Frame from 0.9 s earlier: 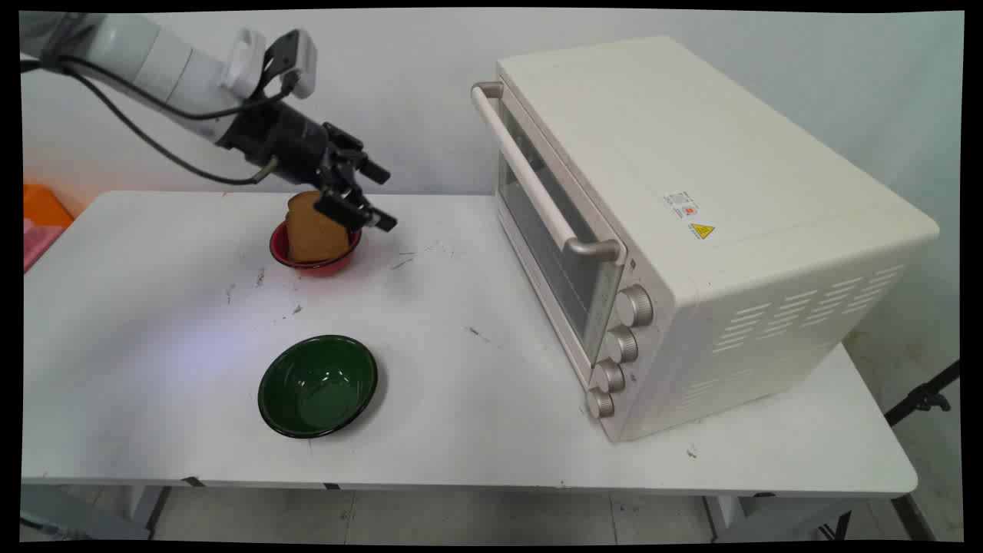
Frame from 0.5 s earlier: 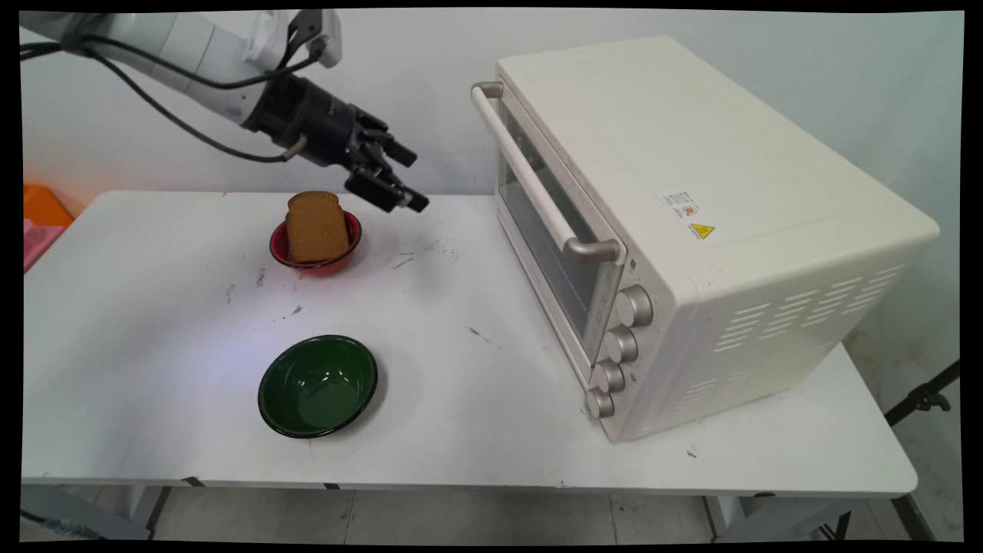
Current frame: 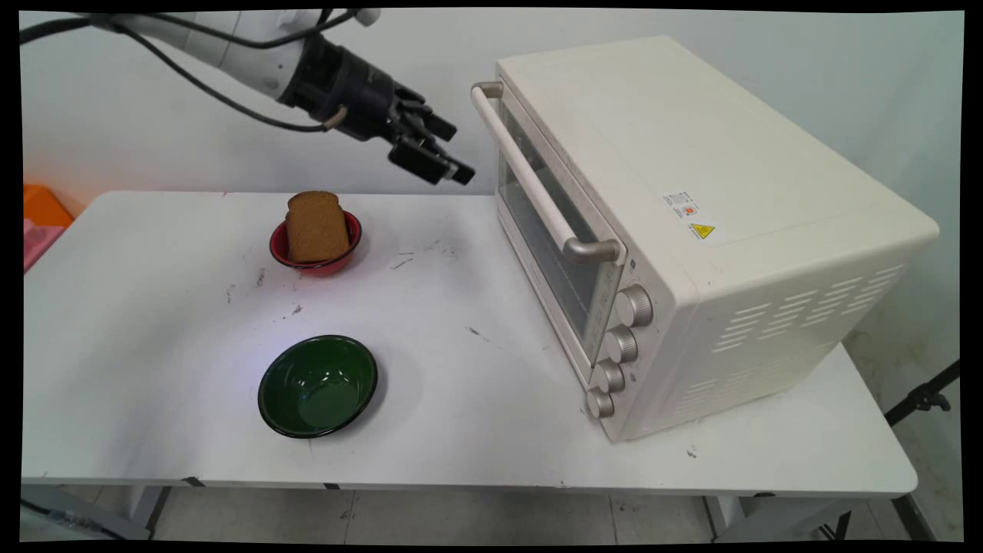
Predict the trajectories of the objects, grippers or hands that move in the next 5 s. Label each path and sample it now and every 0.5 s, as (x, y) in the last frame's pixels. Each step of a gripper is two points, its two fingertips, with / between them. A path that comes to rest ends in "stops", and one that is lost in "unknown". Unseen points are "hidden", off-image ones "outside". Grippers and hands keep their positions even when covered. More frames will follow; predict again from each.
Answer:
toaster oven glass door with handle: (548, 218) (548, 218) (548, 218) (548, 218) (547, 219) (544, 221) (536, 226) (525, 232) (512, 237) (502, 242) (493, 248)
black robot gripper: (472, 177)/(455, 134) (505, 145)/(485, 118) (530, 134)/(507, 106) (535, 138)/(512, 114) (536, 147)/(520, 131) (532, 151)/(520, 138) (515, 158)/(504, 145) (496, 170)/(487, 158) (479, 186)/(470, 174) (463, 198)/(455, 186) (446, 207)/(439, 196)

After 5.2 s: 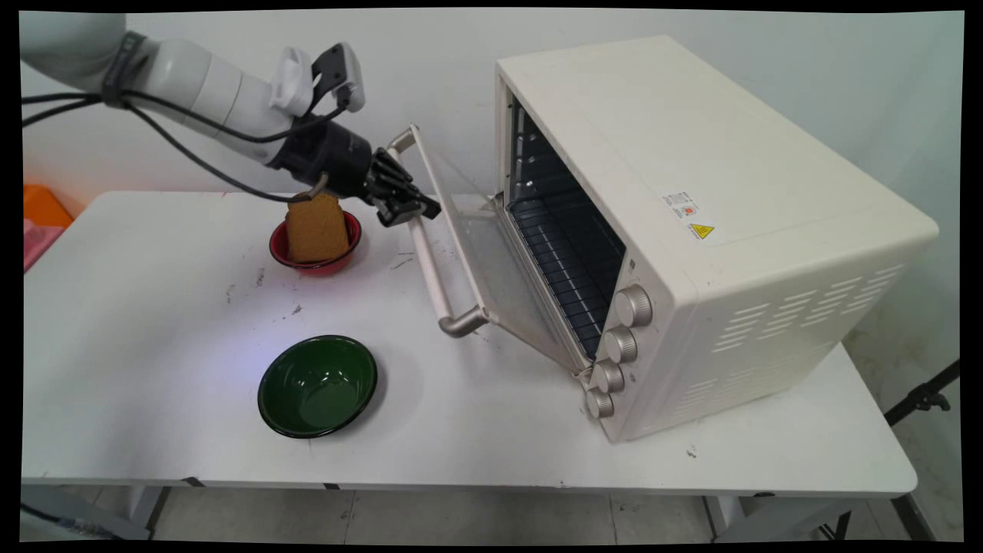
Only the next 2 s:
toaster oven glass door with handle: (490, 250) (483, 258) (475, 266) (468, 275) (464, 284)
black robot gripper: (439, 210)/(432, 200) (425, 228)/(418, 215) (409, 244)/(404, 231) (394, 258)/(390, 245) (386, 269)/(381, 257)

